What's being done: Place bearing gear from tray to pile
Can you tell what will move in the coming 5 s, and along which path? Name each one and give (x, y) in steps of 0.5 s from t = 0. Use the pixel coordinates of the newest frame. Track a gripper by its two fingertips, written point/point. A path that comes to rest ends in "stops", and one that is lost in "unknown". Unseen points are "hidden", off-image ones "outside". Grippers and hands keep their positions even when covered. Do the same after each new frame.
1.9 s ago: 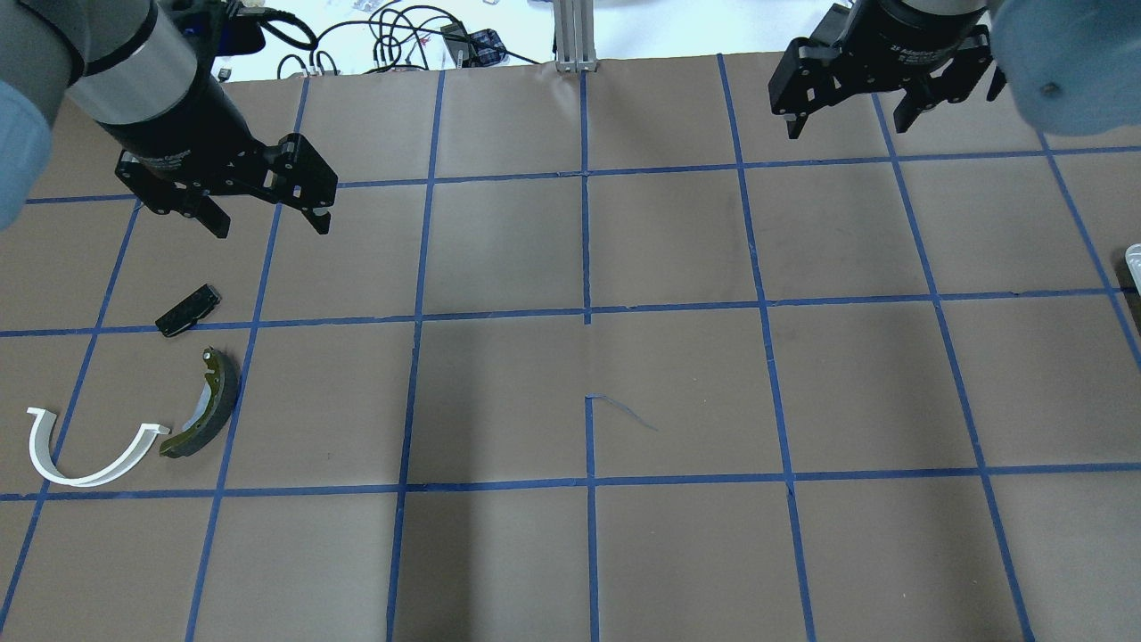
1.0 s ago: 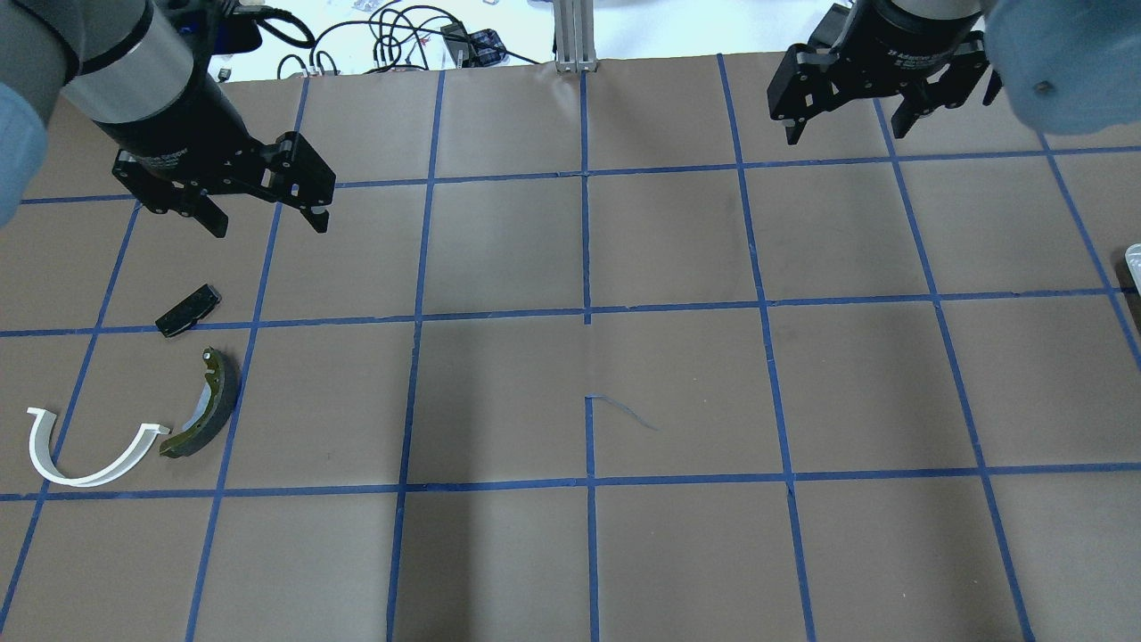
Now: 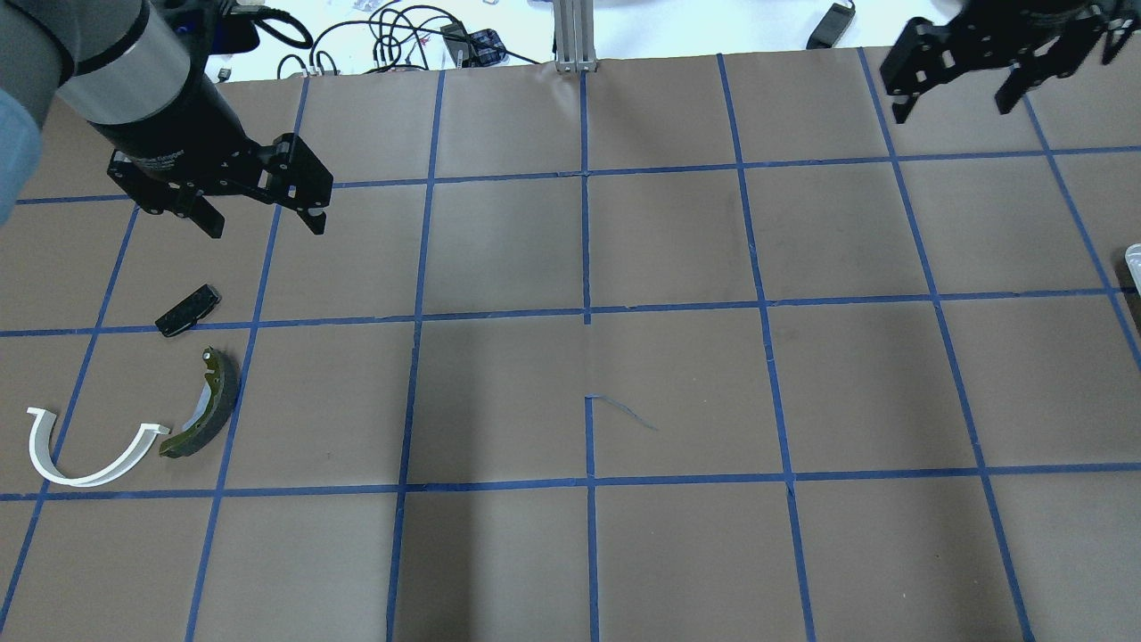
small black bearing gear: hidden hidden hidden hidden hidden hidden hidden hidden hidden (759, 245) (616, 296)
robot's left gripper: (226, 230)/(319, 226) (225, 216)/(317, 214) (225, 213)/(317, 212) (226, 215)/(318, 214) (225, 214)/(317, 214) (225, 218)/(317, 219) (225, 218)/(317, 219) (224, 215)/(316, 216) (218, 210)/(311, 212) stops
robot's right gripper: (909, 113)/(1007, 100) outside outside outside outside outside outside outside (993, 190)/(1011, 186) (745, 244)/(765, 244) (606, 303)/(623, 305)

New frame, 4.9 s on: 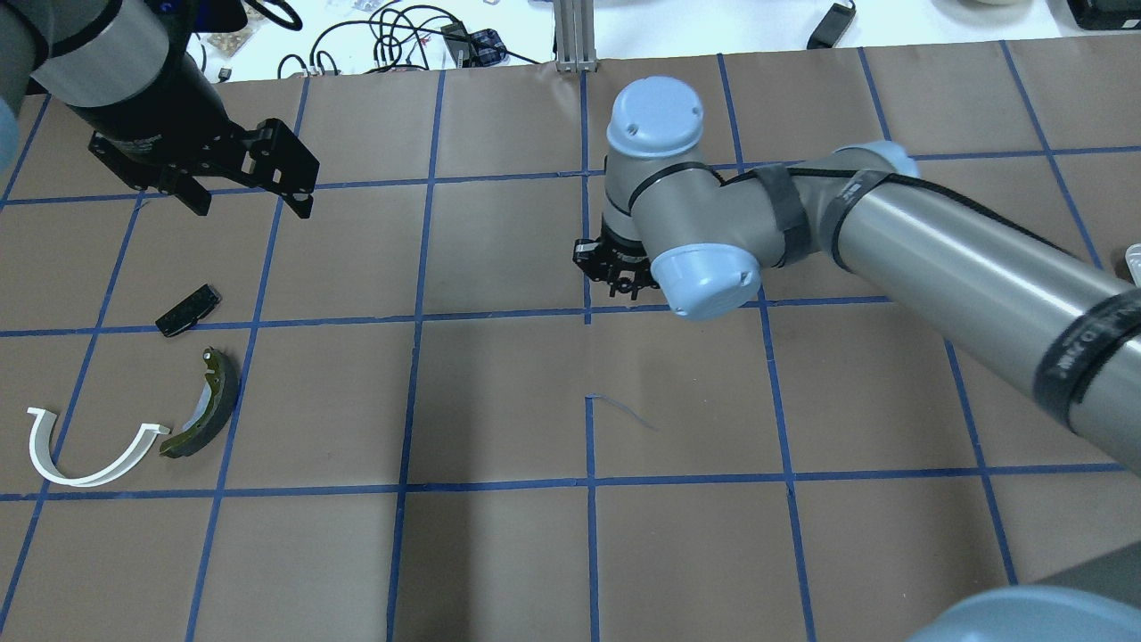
small black bearing gear: (622, 292) (599, 305) (577, 318) (565, 325) (565, 325) (565, 325) (565, 325) (565, 325) (565, 325) (539, 312) (499, 291)
robot's left gripper: (213, 208)/(306, 210) (210, 208)/(304, 210) (212, 213)/(305, 215) (219, 209)/(311, 209) (271, 218)/(356, 210) (403, 239)/(479, 229) (466, 280)/(530, 267) (510, 305)/(569, 293) (530, 321)/(584, 313) (547, 324)/(575, 322) (521, 297)/(537, 297)
robot's right gripper: (628, 292)/(645, 294) (572, 324)/(590, 326) (598, 281)/(659, 285) (803, 215)/(880, 213) (1053, 234)/(1128, 212) outside outside outside outside outside outside

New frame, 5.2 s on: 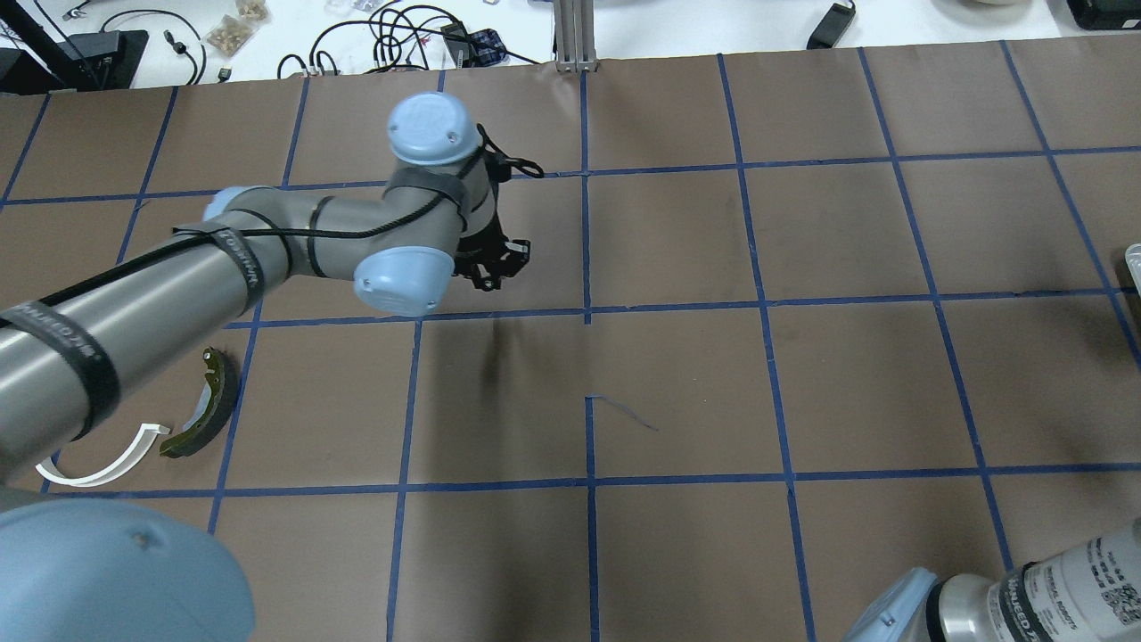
small black bearing gear: (487, 285) (314, 294) (233, 309) (230, 327) (230, 328) (230, 328) (230, 328) (230, 328) hidden hidden hidden
small black bearing gear: hidden hidden (956, 268) (814, 279) (612, 315) (550, 325) stops
robot's left gripper: (480, 284)/(496, 284) (293, 280)/(308, 283) (223, 304)/(238, 307) (207, 300)/(239, 306) (182, 263)/(245, 275) (227, 258)/(296, 267) (275, 270)/(344, 274) (399, 284)/(466, 281) (496, 302)/(559, 295) (513, 321)/(568, 318) (530, 326)/(555, 324)
robot's right gripper: outside outside (1028, 255)/(1043, 249) (769, 280)/(786, 279) (603, 316)/(619, 319) (555, 316)/(576, 318) (588, 237)/(653, 242) (708, 144)/(793, 147) (751, 188)/(846, 184) (761, 187)/(858, 183) (764, 178)/(863, 173)

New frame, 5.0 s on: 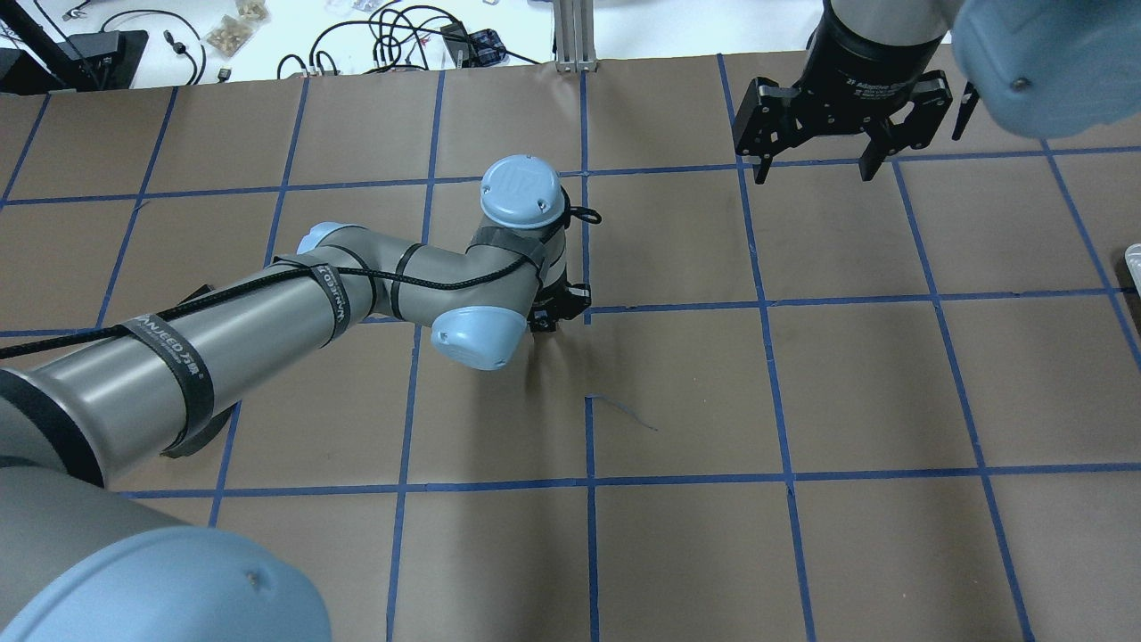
small black bearing gear: (549, 325) (463, 290) (308, 280) (186, 311) (150, 320) (159, 323) stops
robot's left gripper: (531, 325)/(555, 324) (493, 296)/(510, 295) (302, 274)/(319, 275) (163, 307)/(179, 309) (140, 321)/(155, 323) (149, 320)/(164, 321) (148, 313)/(178, 314) (202, 244)/(266, 249) (308, 173)/(385, 180) (296, 152)/(383, 162) (279, 114)/(369, 124)

